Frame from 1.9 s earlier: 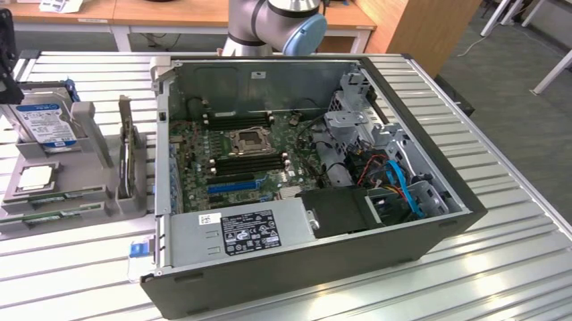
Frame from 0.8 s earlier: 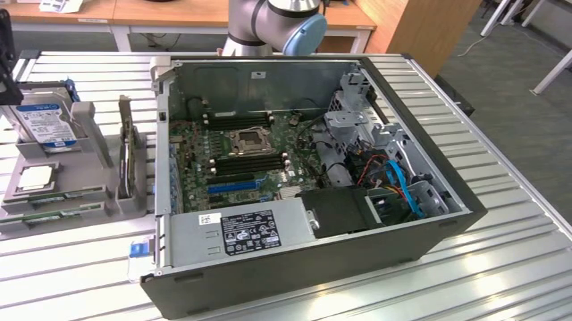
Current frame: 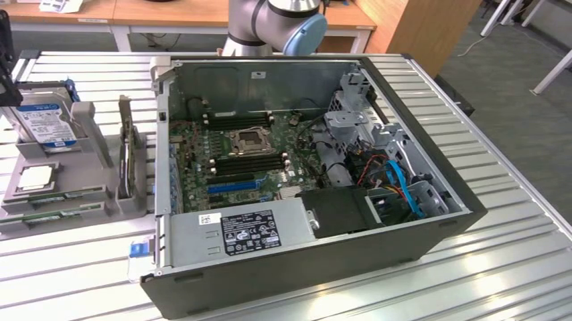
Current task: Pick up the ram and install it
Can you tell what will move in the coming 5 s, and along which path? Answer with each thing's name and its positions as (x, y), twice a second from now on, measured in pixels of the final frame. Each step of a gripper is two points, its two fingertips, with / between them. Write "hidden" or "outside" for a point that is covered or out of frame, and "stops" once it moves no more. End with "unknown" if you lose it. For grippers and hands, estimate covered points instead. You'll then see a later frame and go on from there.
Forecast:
black robot gripper: (11, 104)/(13, 93) (11, 105)/(13, 93) (11, 107)/(14, 95) (13, 109)/(16, 98) (15, 112)/(18, 102) (17, 115)/(20, 104) (19, 118)/(21, 107) (21, 121)/(23, 109) (22, 124)/(25, 111) stops

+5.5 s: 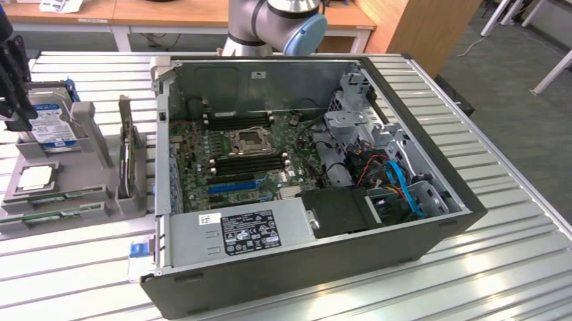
black robot gripper: (21, 128)/(28, 116) (19, 131)/(27, 118) (18, 135)/(26, 121) (16, 138)/(25, 124) (15, 142)/(23, 128) (14, 143)/(23, 129) (15, 144)/(24, 130) (17, 147)/(25, 133) (19, 149)/(27, 135) (20, 151)/(28, 137) (22, 153)/(29, 139)

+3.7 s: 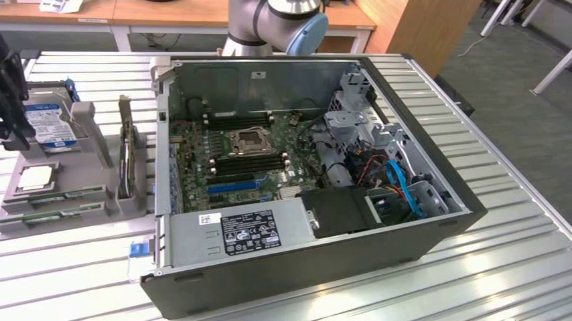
black robot gripper: (18, 148)/(26, 134) (19, 150)/(27, 136) (21, 152)/(28, 138) (22, 154)/(30, 140) (24, 156)/(31, 142) (26, 158)/(33, 144) (27, 160)/(34, 146) (28, 162)/(35, 148) (29, 164)/(36, 149) stops

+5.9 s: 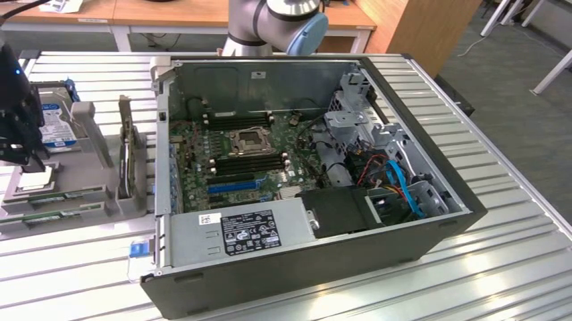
black robot gripper: (34, 170)/(40, 157) (36, 173)/(42, 160) (38, 175)/(44, 162) (39, 177)/(46, 164) (41, 179)/(47, 166) (42, 181)/(48, 167) (44, 182)/(49, 168) (45, 184)/(51, 170) stops

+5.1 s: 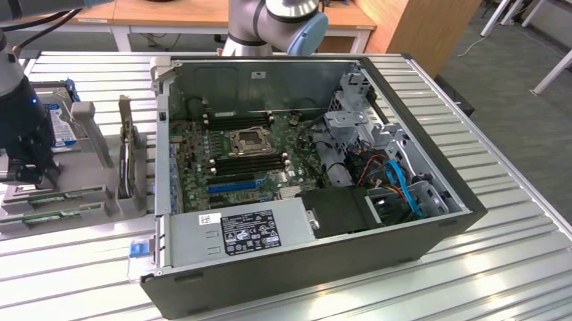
black robot gripper: (47, 187)/(52, 173) (45, 190)/(50, 176) (44, 193)/(49, 180) (44, 195)/(49, 183) (43, 197)/(48, 185) (43, 198)/(48, 185) (43, 199)/(49, 186) (44, 200)/(49, 188) (45, 202)/(51, 190) (47, 203)/(52, 192) (48, 205)/(54, 194)

